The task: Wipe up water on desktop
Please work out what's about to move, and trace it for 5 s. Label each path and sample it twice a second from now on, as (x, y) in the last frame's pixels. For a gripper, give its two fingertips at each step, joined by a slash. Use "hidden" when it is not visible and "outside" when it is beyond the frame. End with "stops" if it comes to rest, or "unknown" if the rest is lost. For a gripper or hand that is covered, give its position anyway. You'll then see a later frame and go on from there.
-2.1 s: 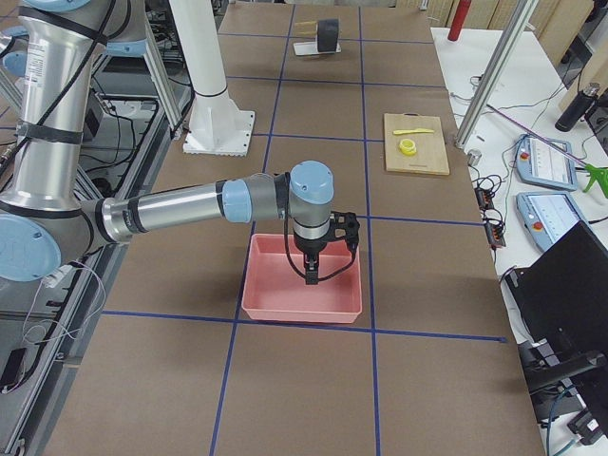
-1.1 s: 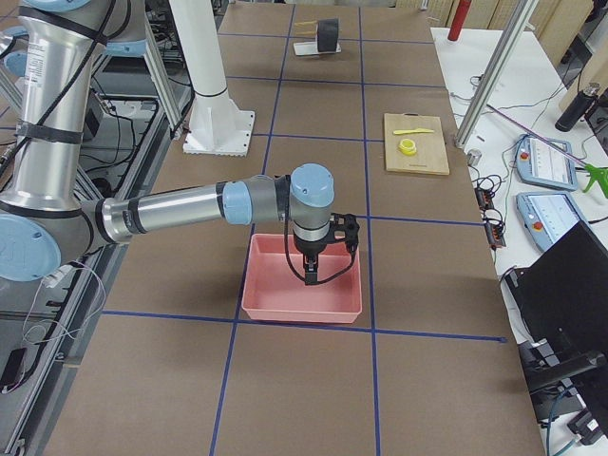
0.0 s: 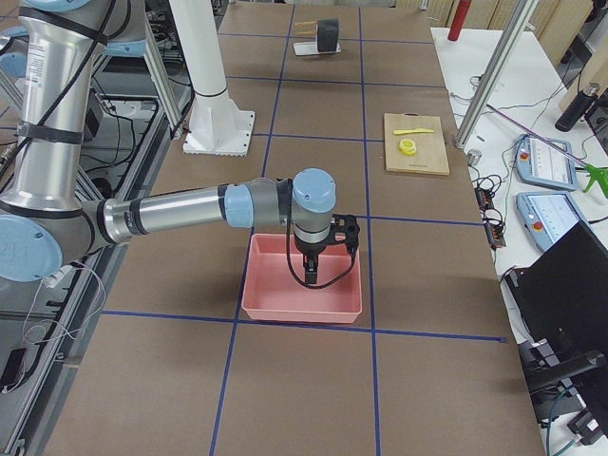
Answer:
robot's left gripper: outside outside outside/(325, 4) (321, 5)/(323, 12) (321, 12)/(323, 18) (323, 14)/(325, 20) (324, 16)/(326, 23) (327, 18)/(329, 24) (328, 22)/(331, 27) stops

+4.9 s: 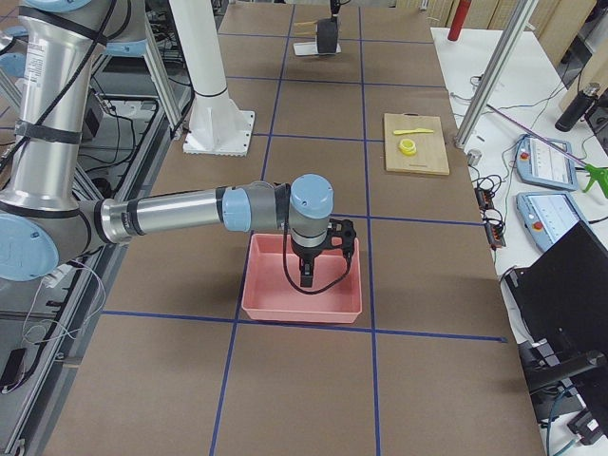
dark grey cloth: (328, 35) (331, 33) (338, 50) (345, 70) (352, 90) (349, 98) (344, 102) (338, 106) (335, 106) (327, 115) (316, 131)
robot's left gripper: (330, 26)/(330, 27) (332, 24)/(333, 24) (348, 25)/(348, 25) (352, 55)/(352, 55) (353, 80)/(353, 80) (348, 92)/(349, 92) (343, 94)/(344, 94) (339, 93)/(340, 93) (338, 92)/(338, 92) (338, 92)/(338, 92) (335, 87)/(347, 88)
robot's right gripper: (306, 250)/(306, 281) (312, 244)/(313, 275) (322, 225)/(329, 255) (335, 180)/(348, 205) (343, 125)/(355, 147) (332, 89)/(345, 107) (323, 86)/(335, 103) (320, 89)/(331, 104) (321, 93)/(327, 101) (323, 96)/(324, 97) (320, 98)/(321, 99)

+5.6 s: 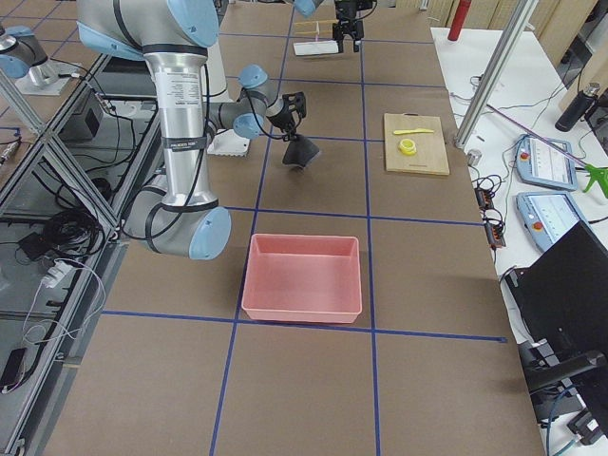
dark grey cloth: (301, 152) (297, 173) (293, 193) (290, 164) (289, 145) (290, 149) (290, 152) (291, 155) (294, 158) (296, 162) (299, 169)
robot's left gripper: (339, 57)/(353, 57) (343, 48)/(356, 48) (343, 42)/(355, 43) (344, 38)/(355, 39) (345, 37)/(357, 38) (346, 31)/(357, 32) (349, 20)/(358, 21) (349, 19)/(358, 20) (348, 19)/(357, 20) (349, 14)/(356, 16) (346, 4)/(347, 9)
robot's right gripper: (297, 140)/(297, 141) (287, 175)/(286, 176) (288, 189)/(288, 190) (286, 150)/(286, 150) (290, 135)/(290, 136) (289, 163)/(288, 164) (290, 169)/(290, 170) (290, 141)/(290, 142) (294, 161)/(294, 162) (294, 183)/(294, 183) (300, 152)/(300, 153)

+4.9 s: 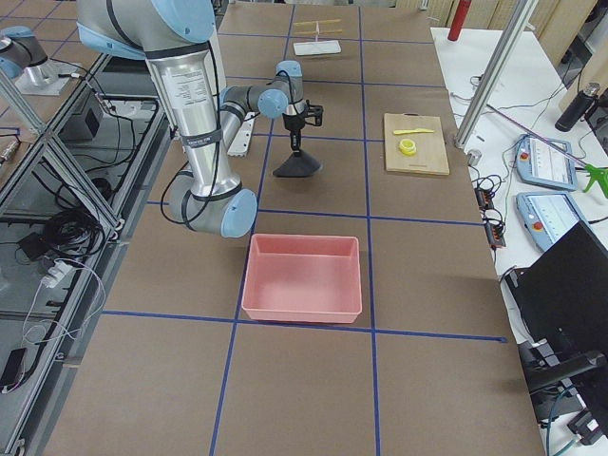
dark grey cloth: (298, 165) (304, 187) (306, 213) (300, 249) (295, 275) (295, 285) (295, 295) stops
robot's left gripper: (347, 5)/(348, 9) (346, 2)/(345, 7) (345, 1)/(345, 7) (343, 2)/(342, 7) (340, 2)/(340, 7) (337, 2)/(336, 7) (335, 3)/(331, 9) stops
robot's right gripper: (298, 155)/(298, 156) (308, 161)/(308, 162) (304, 208)/(304, 209) (299, 250)/(299, 252) (296, 264)/(297, 265) (296, 259)/(296, 277) (300, 247)/(300, 274) (304, 255)/(303, 284) (300, 260)/(302, 290) (294, 277)/(298, 309) (296, 279)/(300, 312)

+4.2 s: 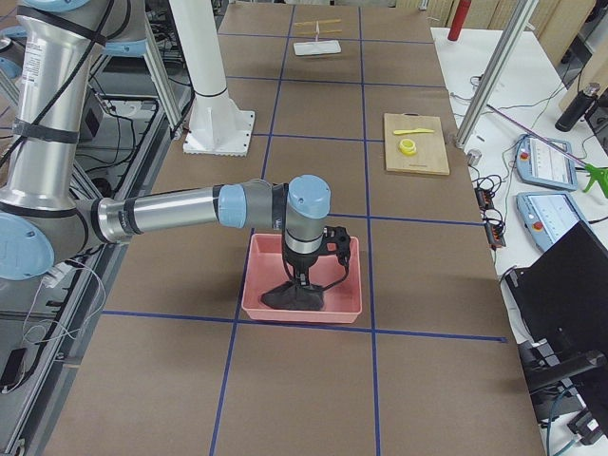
robot's right gripper: (297, 266)/(300, 297) (295, 279)/(299, 312) (296, 279)/(299, 312) (296, 279)/(299, 313) (295, 276)/(297, 309) (297, 274)/(299, 307) (294, 277)/(296, 310) (294, 277)/(296, 311) (295, 276)/(297, 310) stops

